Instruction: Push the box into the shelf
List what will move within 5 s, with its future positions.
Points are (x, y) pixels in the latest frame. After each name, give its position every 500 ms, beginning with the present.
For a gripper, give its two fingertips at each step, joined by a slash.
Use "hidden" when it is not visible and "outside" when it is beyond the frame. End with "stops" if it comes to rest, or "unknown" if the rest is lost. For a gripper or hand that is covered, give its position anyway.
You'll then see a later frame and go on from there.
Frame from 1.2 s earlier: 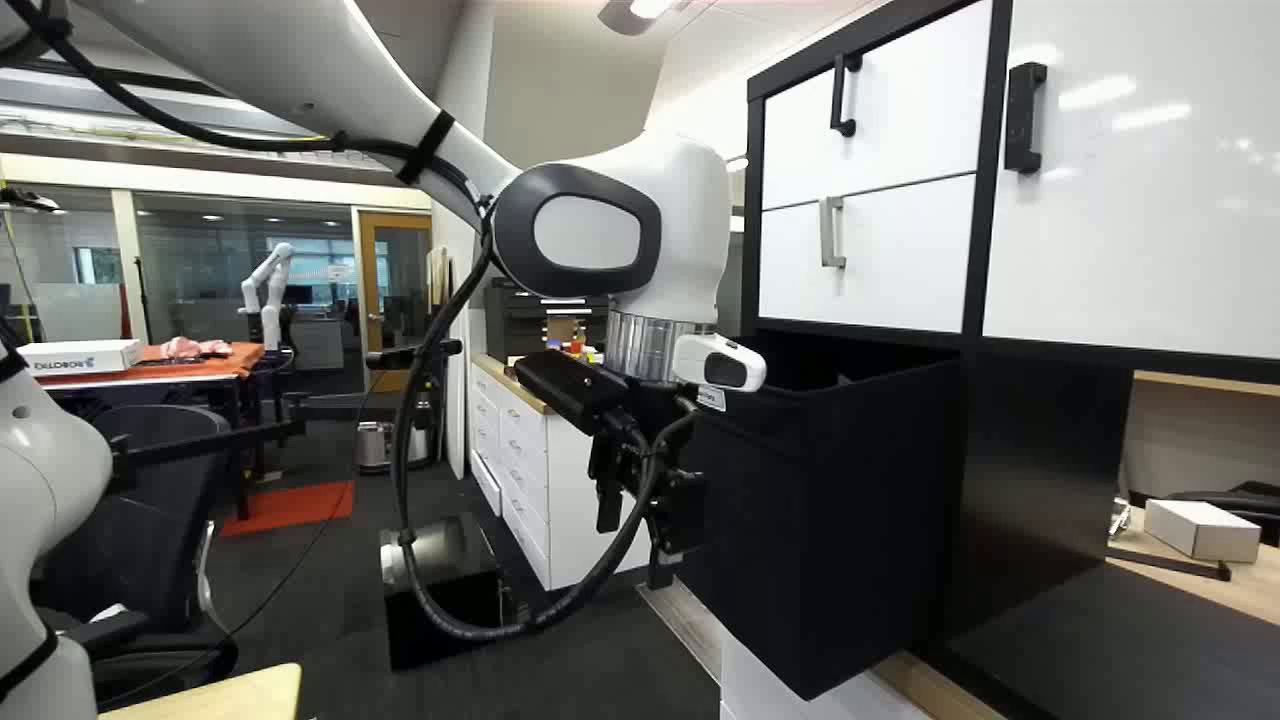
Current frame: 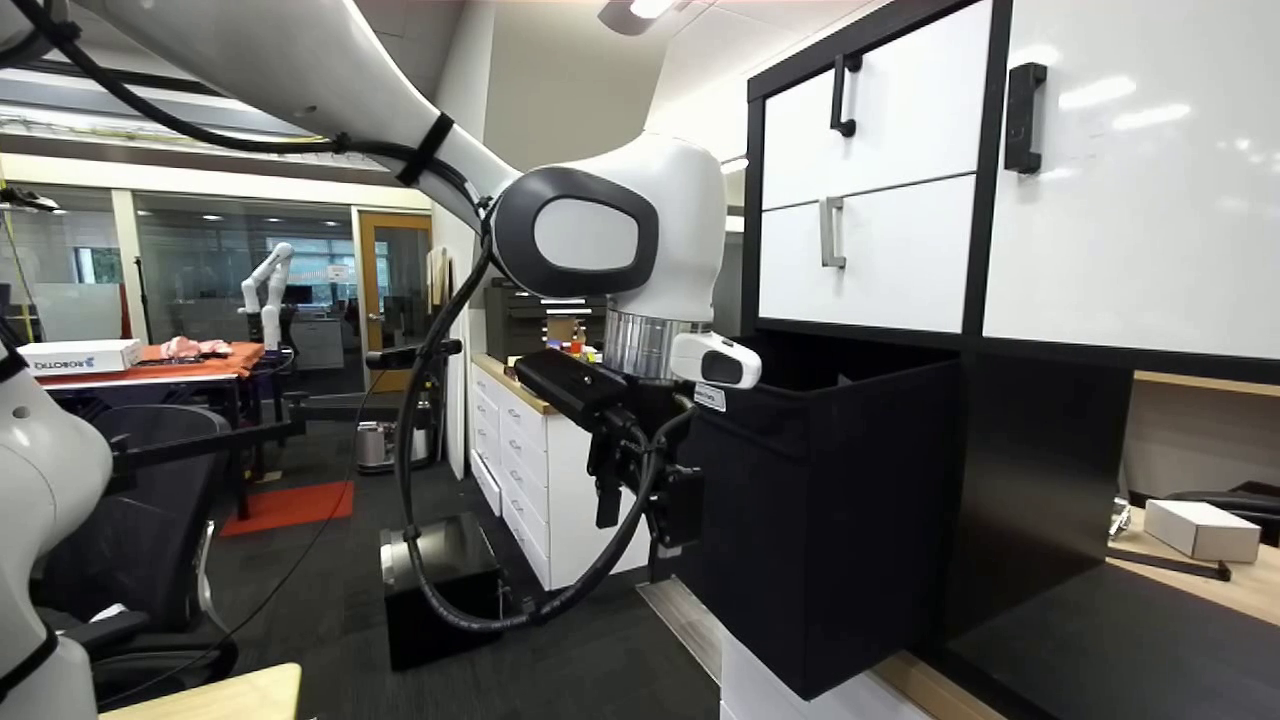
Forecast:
black fabric storage box: (808, 500) (808, 500) (808, 500) (808, 500) (808, 500) (808, 500) (811, 498) (823, 491) (830, 488) (837, 484) (842, 482)
robot gripper: (608, 526)/(666, 560) (623, 534)/(658, 553) (638, 543)/(651, 547) (650, 522)/(659, 524) (662, 496)/(670, 498) (678, 499)/(686, 501) (713, 491)/(721, 493) (737, 476)/(745, 478) (754, 474)/(762, 476) (770, 473)/(778, 475) (776, 477)/(784, 479)

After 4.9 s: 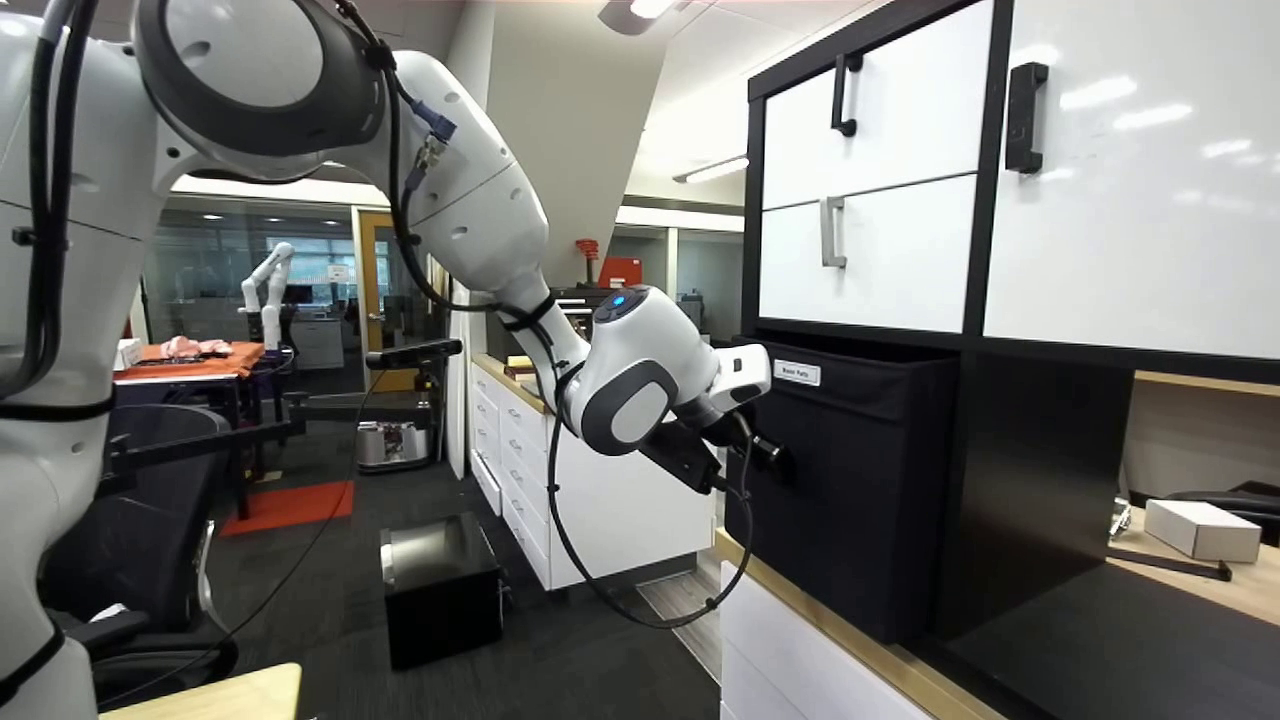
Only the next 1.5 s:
robot gripper: (782, 472)/(790, 474) (759, 489)/(767, 491) (735, 506)/(743, 508) (720, 518)/(728, 520)

